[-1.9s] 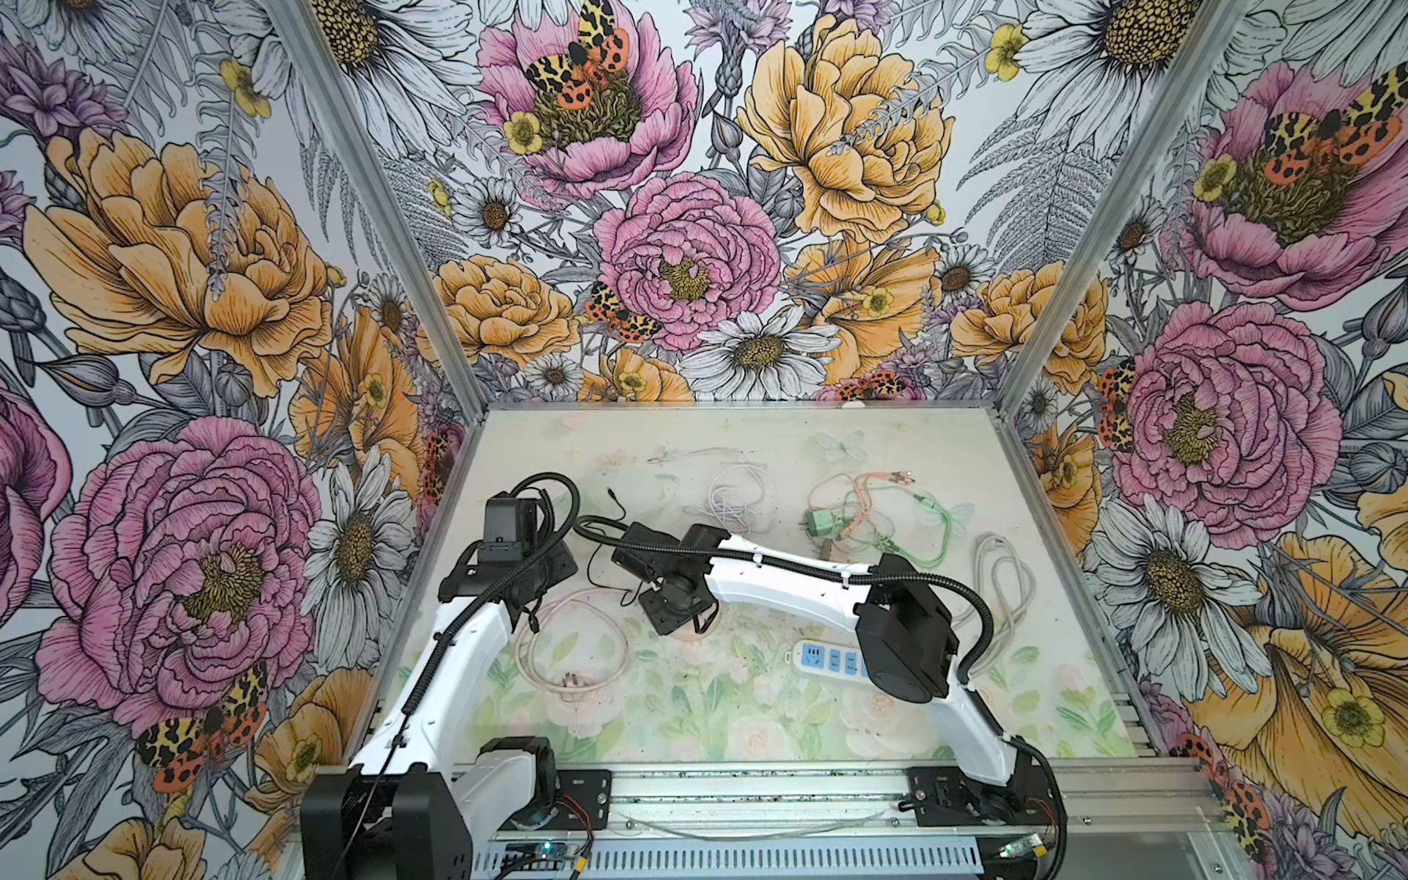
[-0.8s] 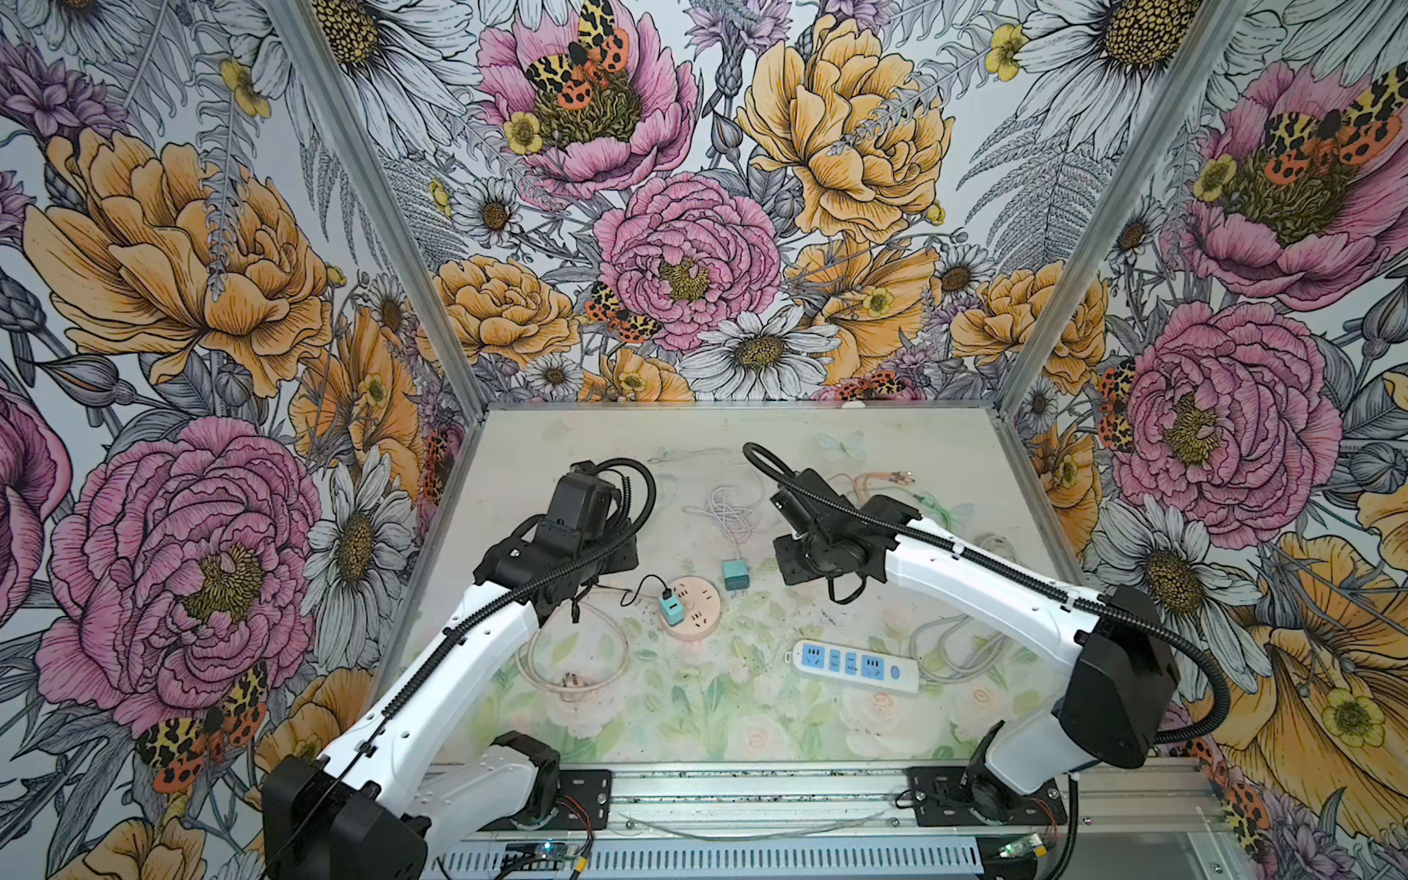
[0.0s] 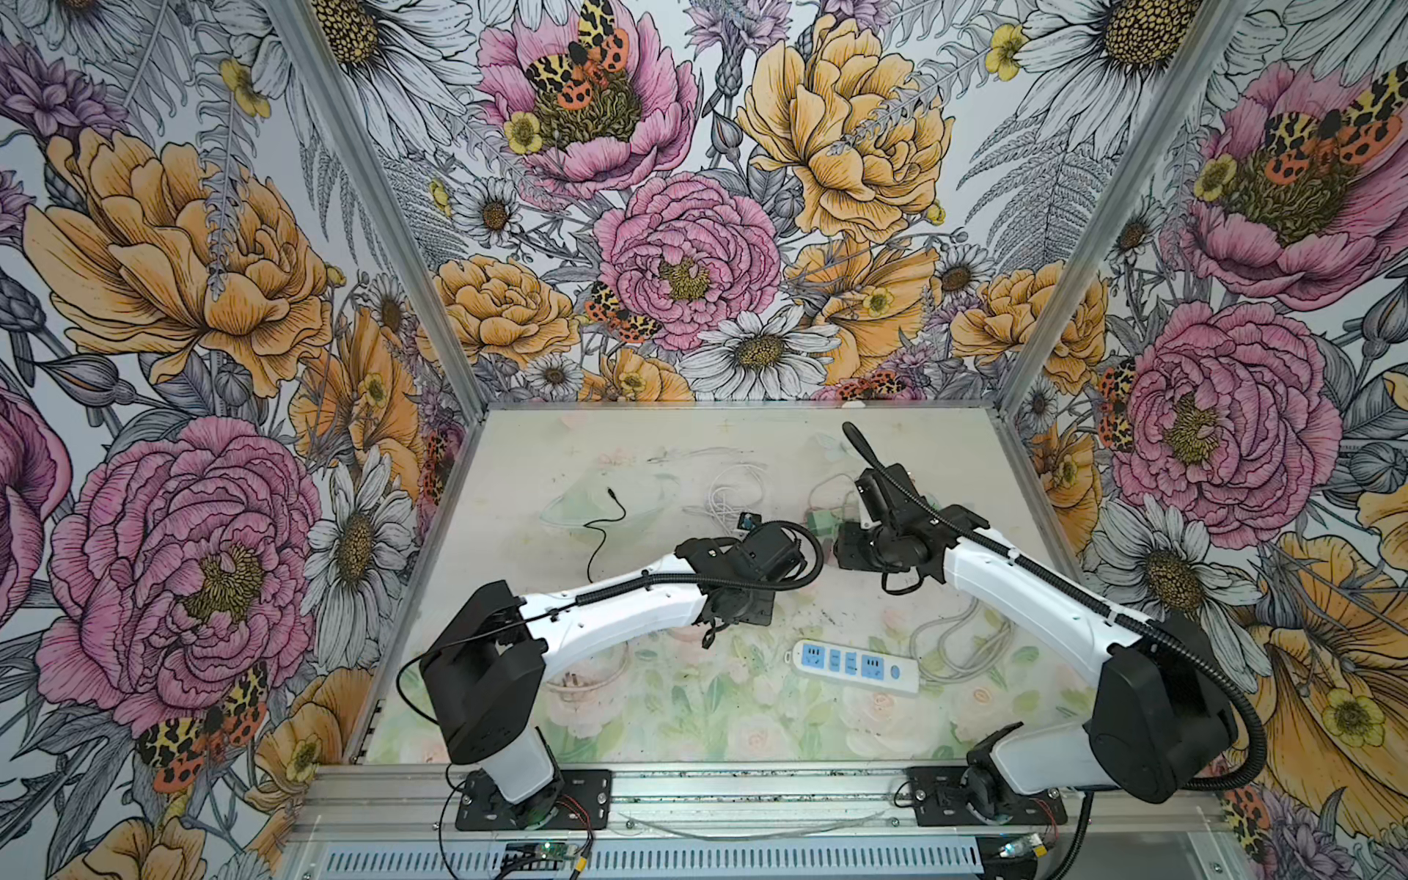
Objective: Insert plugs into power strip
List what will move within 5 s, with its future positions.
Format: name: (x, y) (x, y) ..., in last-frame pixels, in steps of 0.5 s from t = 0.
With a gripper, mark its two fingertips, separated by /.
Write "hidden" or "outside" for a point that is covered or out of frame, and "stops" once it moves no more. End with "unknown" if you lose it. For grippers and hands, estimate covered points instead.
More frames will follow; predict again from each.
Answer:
left gripper: (748, 612)/(735, 603) (761, 618)/(746, 609) (743, 627)/(726, 620) (720, 632)/(703, 626) (741, 608)/(723, 602) (754, 599)/(734, 594) (755, 596)/(735, 592) (742, 604)/(722, 598) (746, 609)/(726, 598) stops
right gripper: (843, 568)/(840, 543) (851, 570)/(851, 546) (848, 570)/(848, 547) (841, 570)/(839, 548) (829, 568)/(827, 548) (825, 568)/(825, 548) (825, 568)/(823, 548) (807, 578)/(804, 560) (780, 581)/(777, 564) (769, 585)/(765, 568) (764, 587)/(759, 569)

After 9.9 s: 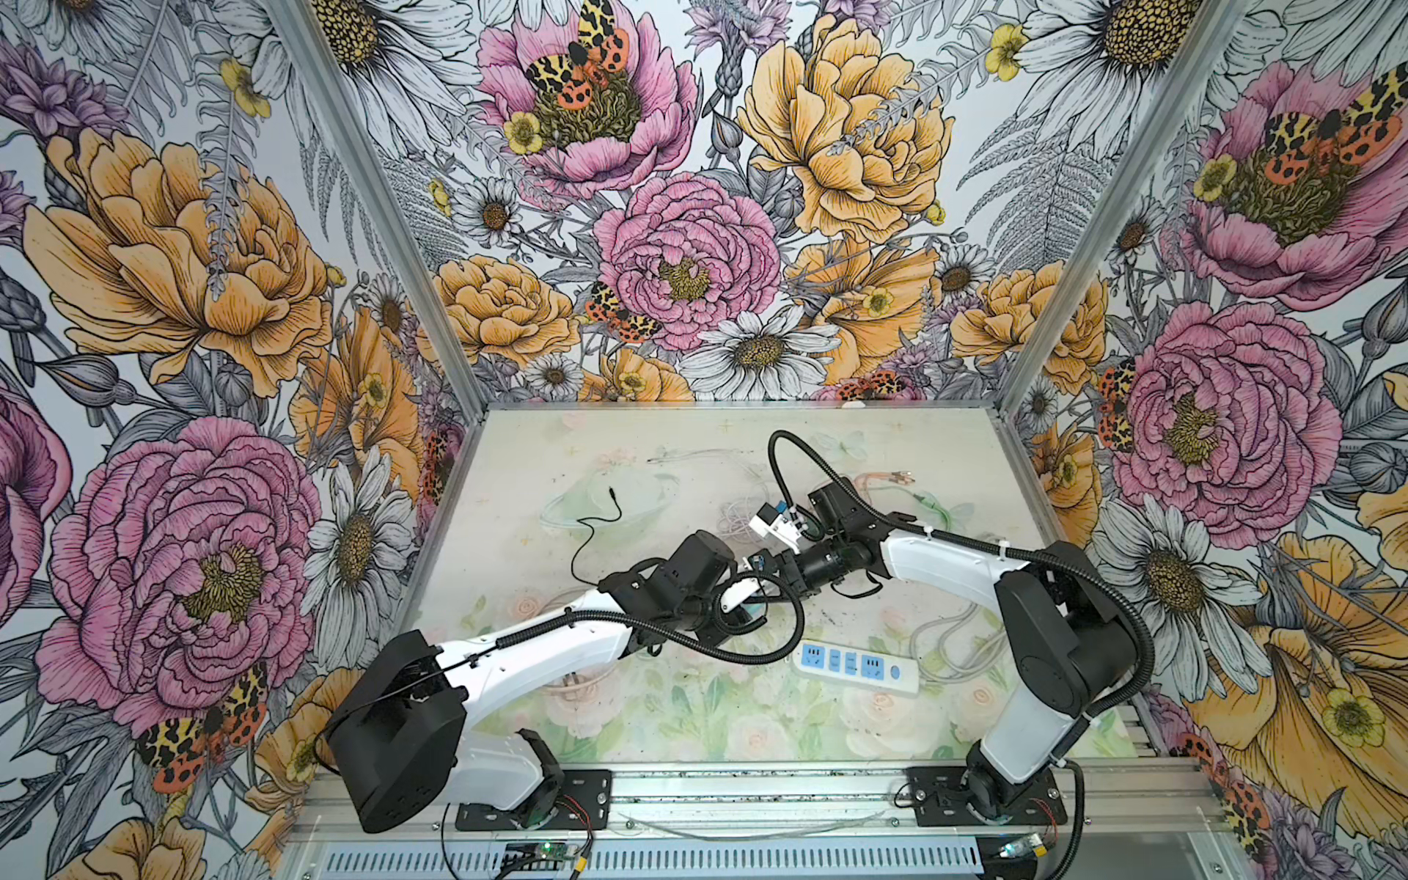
teal cube plug: (741, 612) (728, 583) (752, 565) (750, 560) (748, 554) (746, 552) (739, 550) (735, 550) stops
left gripper: (757, 620)/(737, 598) (733, 598)/(717, 574) (717, 585)/(702, 568) (735, 579)/(717, 560) (752, 572)/(733, 552) (752, 570)/(733, 550) (744, 568)/(726, 548) (739, 570)/(722, 548) (735, 572)/(715, 550) (731, 574)/(709, 552) (729, 574)/(703, 552)
right gripper: (761, 601)/(750, 583) (744, 581)/(735, 565) (752, 572)/(746, 559) (753, 565)/(748, 551) (755, 559)/(750, 543) (752, 559)/(748, 541) (746, 557)/(741, 539) (741, 559)/(737, 541) stops

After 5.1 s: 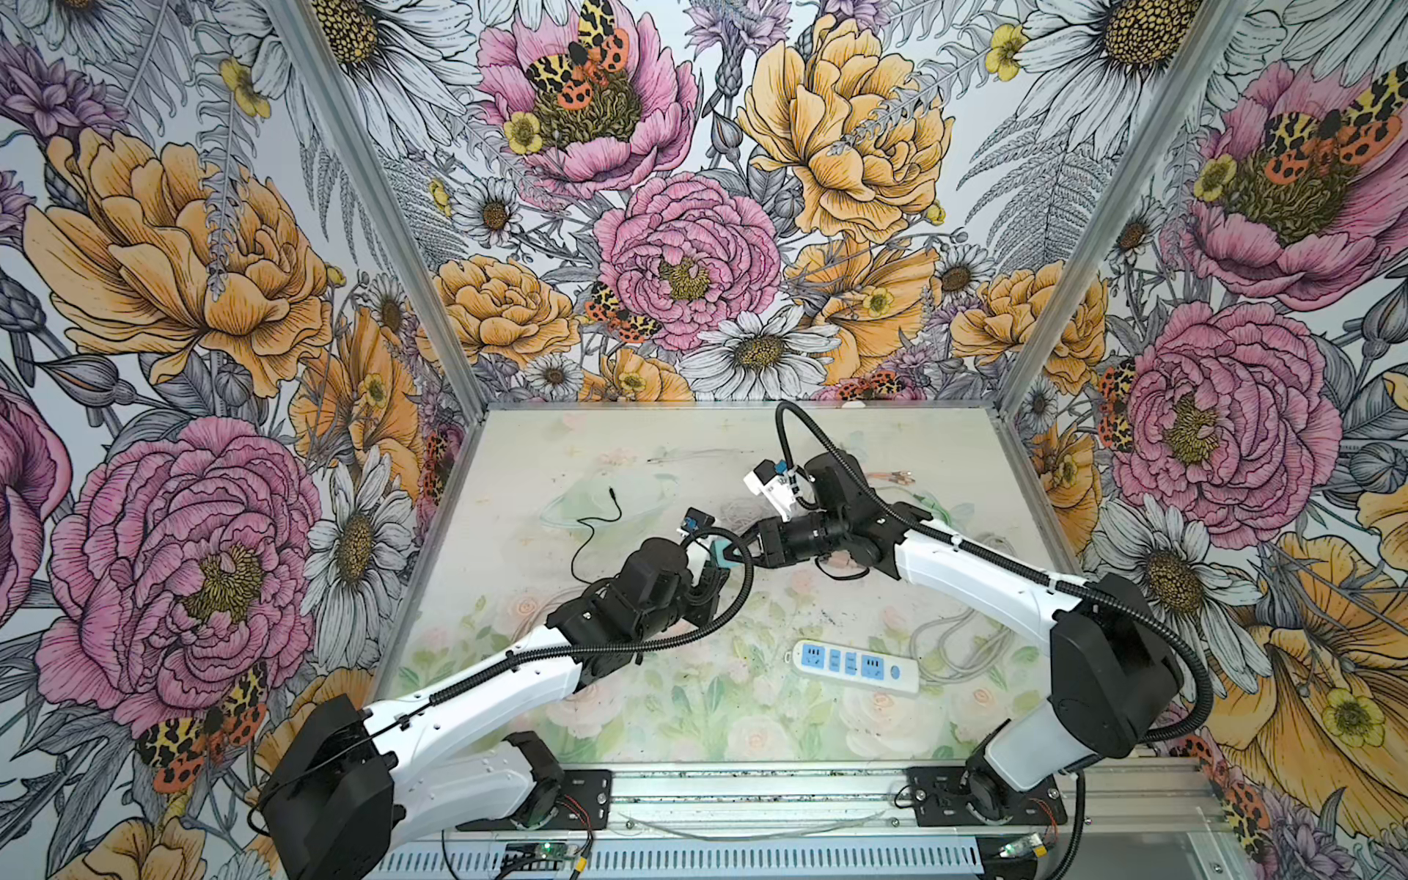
teal cube plug: (724, 552) (722, 552) (737, 570) (738, 563) (727, 561) (712, 564) (690, 578) (686, 586) stops
left gripper: (728, 574)/(702, 552) (726, 574)/(700, 552) (683, 563)/(657, 551) (624, 566)/(598, 558) (588, 576)/(562, 569) (585, 575)/(558, 568) (583, 577)/(556, 570) (583, 582)/(556, 575) (591, 597)/(566, 589) (604, 611)/(580, 601) (631, 617)/(611, 601)
right gripper: (733, 561)/(728, 543) (730, 561)/(726, 543) (744, 577)/(737, 564) (744, 570)/(738, 556) (734, 569)/(727, 554) (719, 570)/(709, 557) (697, 582)/(683, 572) (693, 588)/(678, 579) stops

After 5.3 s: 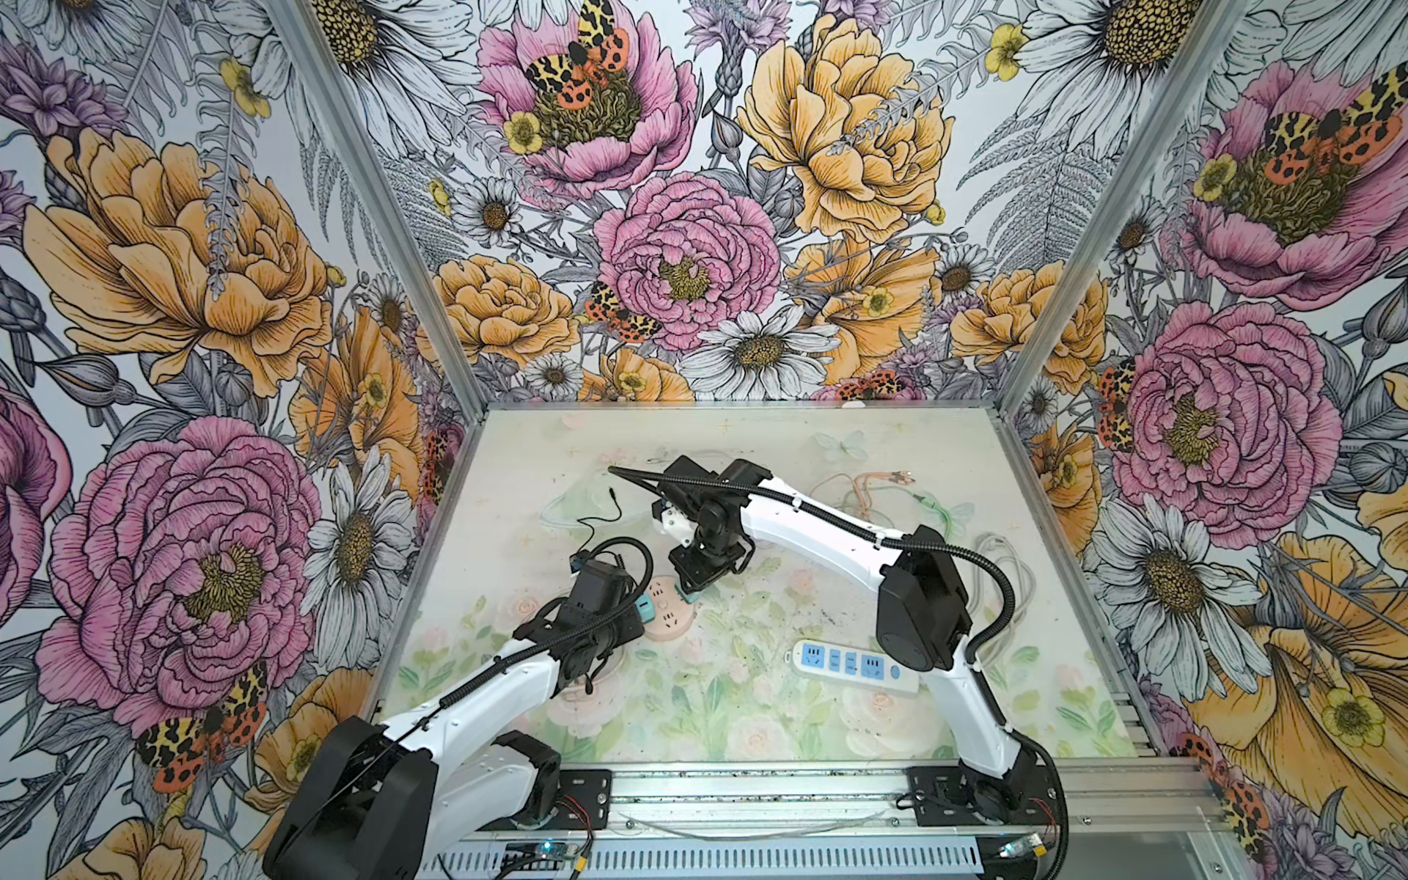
left gripper: (647, 620)/(629, 601) (662, 623)/(647, 601) (649, 617)/(632, 599) (637, 618)/(618, 600) (629, 621)/(607, 604) (623, 625)/(601, 608) stops

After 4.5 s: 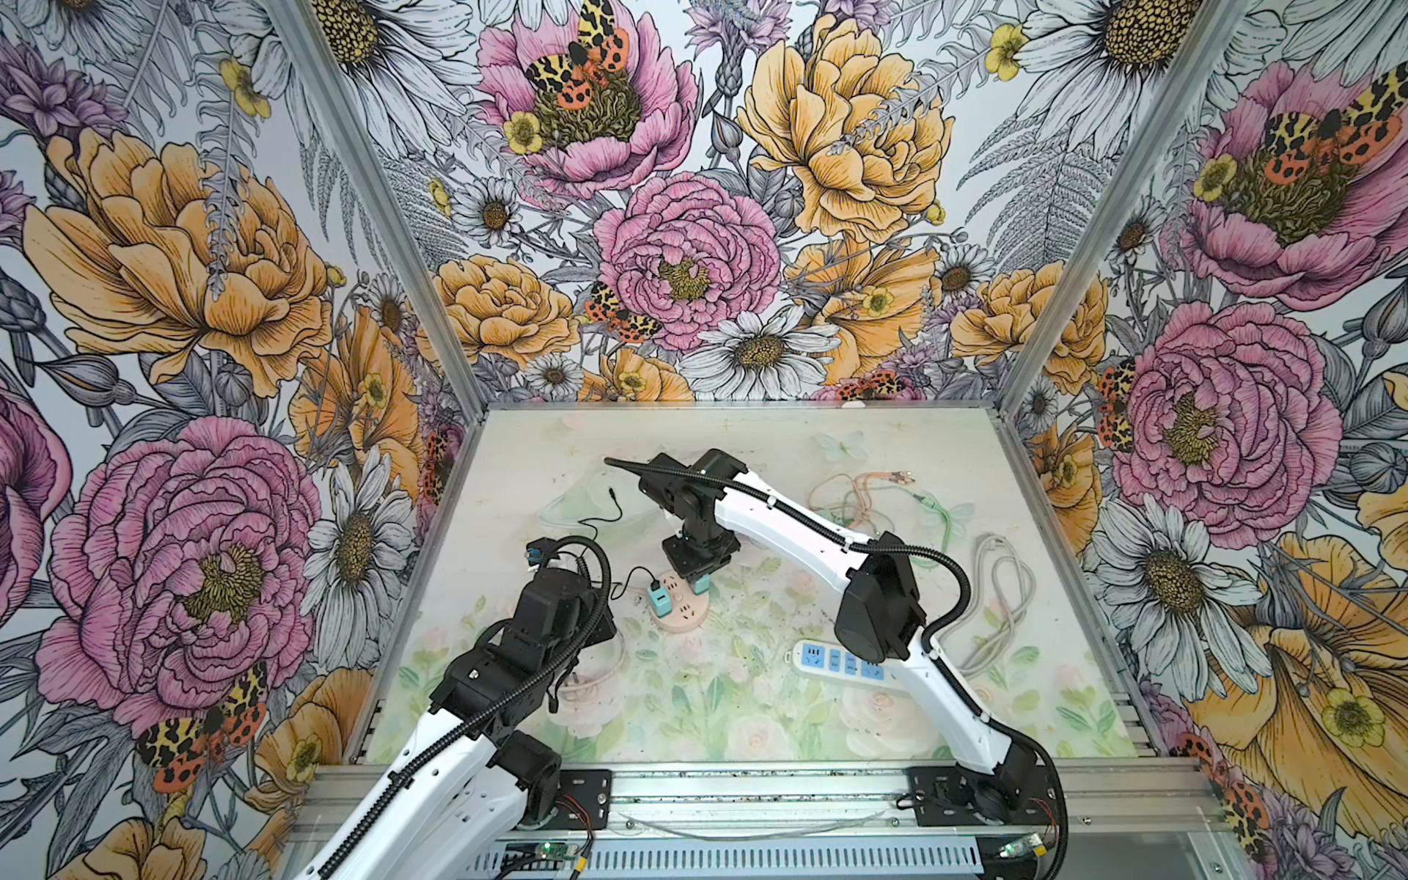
left gripper: (612, 625)/(590, 607) (614, 626)/(592, 608) (619, 627)/(597, 609) (624, 622)/(602, 604) (627, 618)/(605, 601) (628, 618)/(606, 601) (629, 618)/(607, 601) (629, 617)/(607, 599) (633, 612)/(611, 595) (649, 593)/(626, 580) (705, 556)/(681, 550)
right gripper: (708, 574)/(689, 579) (707, 575)/(686, 581) (706, 576)/(684, 583) (706, 576)/(684, 583) (706, 576)/(684, 583) (705, 579)/(684, 584) (702, 583)/(682, 589) (698, 590)/(678, 596) (722, 627)/(704, 611) (776, 639)/(757, 618) (839, 593)/(822, 573)

